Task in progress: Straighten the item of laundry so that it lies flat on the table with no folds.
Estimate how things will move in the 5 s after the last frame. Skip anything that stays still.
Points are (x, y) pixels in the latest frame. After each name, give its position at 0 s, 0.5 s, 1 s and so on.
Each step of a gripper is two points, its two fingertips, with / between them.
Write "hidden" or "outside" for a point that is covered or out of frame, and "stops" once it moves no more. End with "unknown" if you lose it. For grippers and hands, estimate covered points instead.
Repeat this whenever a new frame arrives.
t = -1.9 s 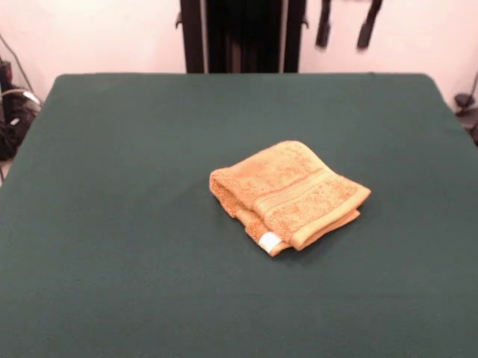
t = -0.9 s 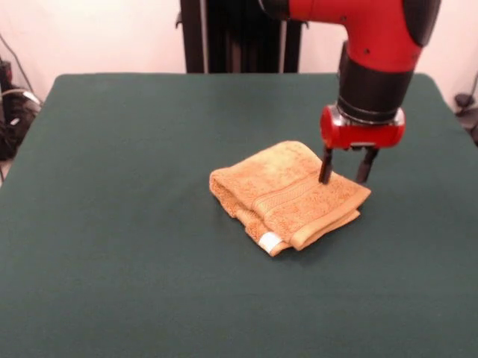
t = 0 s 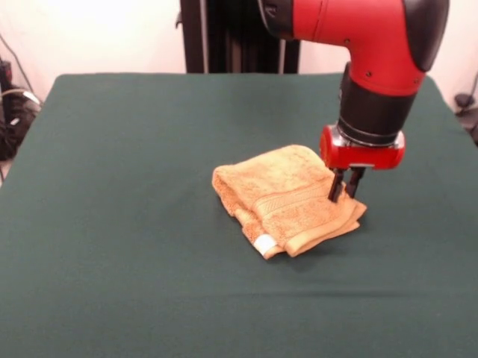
orange towel: (286, 199) (286, 199) (296, 197) (341, 187) (351, 176) (351, 164) (353, 121) (387, 88) (361, 75) (351, 91) (346, 94)
gripper: (349, 202)/(336, 201) (342, 203)/(342, 203) (347, 194)/(347, 194) (383, 125)/(382, 125) (410, 71)/(410, 71) (406, 50)/(405, 50) outside outside outside outside outside

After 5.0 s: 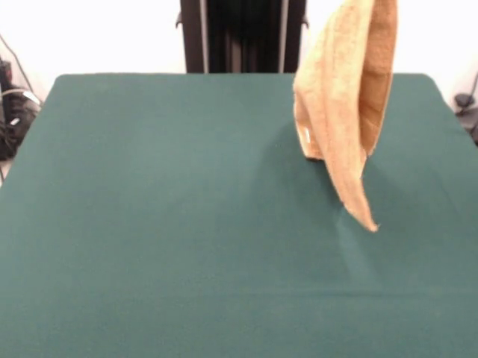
orange towel: (346, 94) (330, 113) (277, 170) (255, 195) (254, 198) (254, 210) (249, 229) (238, 247) (235, 254) stops
gripper: outside (336, 13)/(335, 13) (210, 92)/(210, 92) (202, 155)/(202, 154) (211, 183)/(211, 183) (203, 198)/(203, 198) (171, 207)/(171, 207) (193, 227)/(150, 224) (193, 231)/(149, 229) (199, 207)/(157, 204) (245, 172)/(206, 171)

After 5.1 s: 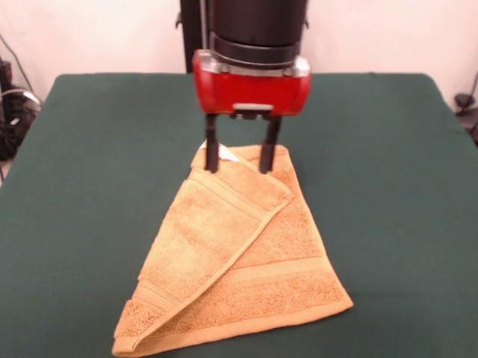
orange towel: (235, 254) (235, 254) (235, 254) (235, 254) (235, 254) (236, 254) (236, 254) (236, 254) (236, 254) (237, 253) (250, 246)
gripper: (260, 171)/(221, 170) (304, 194)/(268, 195) (313, 218)/(281, 219) (293, 215)/(263, 217) (290, 204)/(262, 205) (298, 207)/(270, 207) (299, 211)/(271, 211) (279, 212)/(278, 212) (279, 212)/(279, 212) (280, 211)/(279, 211) (289, 181)/(289, 181)

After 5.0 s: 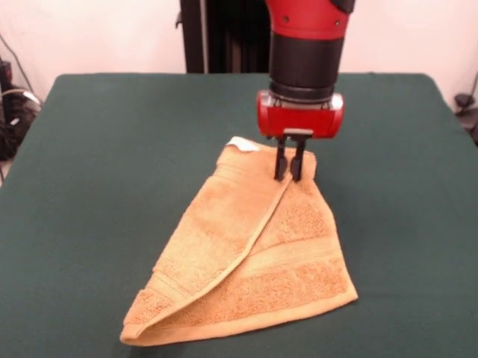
gripper: (285, 188)/(284, 188) (307, 171)/(276, 168) (302, 167)/(271, 165) (302, 168)/(272, 166) (301, 180)/(273, 178) (294, 187)/(279, 185) (286, 186)/(286, 186) (288, 184)/(288, 184) (294, 174)/(294, 174) (299, 178)/(270, 176) (299, 181)/(270, 179)

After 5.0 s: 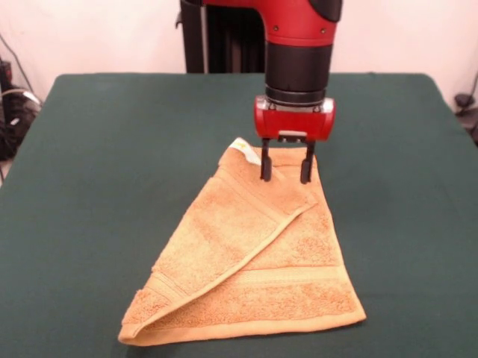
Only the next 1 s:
gripper: (302, 181)/(273, 179) (309, 184)/(281, 182) (315, 190)/(287, 189)

